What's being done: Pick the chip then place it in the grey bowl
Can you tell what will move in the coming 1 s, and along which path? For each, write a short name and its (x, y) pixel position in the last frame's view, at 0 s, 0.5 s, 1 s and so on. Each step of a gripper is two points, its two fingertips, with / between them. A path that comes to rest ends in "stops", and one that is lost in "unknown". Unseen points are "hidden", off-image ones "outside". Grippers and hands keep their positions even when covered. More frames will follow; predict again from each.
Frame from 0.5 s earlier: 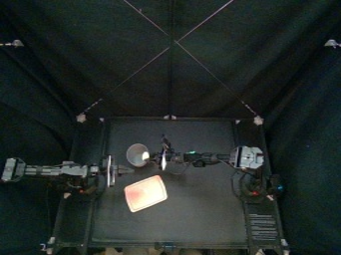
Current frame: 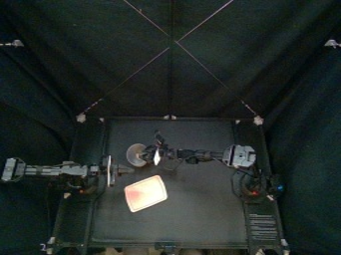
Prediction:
right gripper: (137, 153)/(137, 158) (145, 153)/(145, 162) (170, 161)/(170, 170)

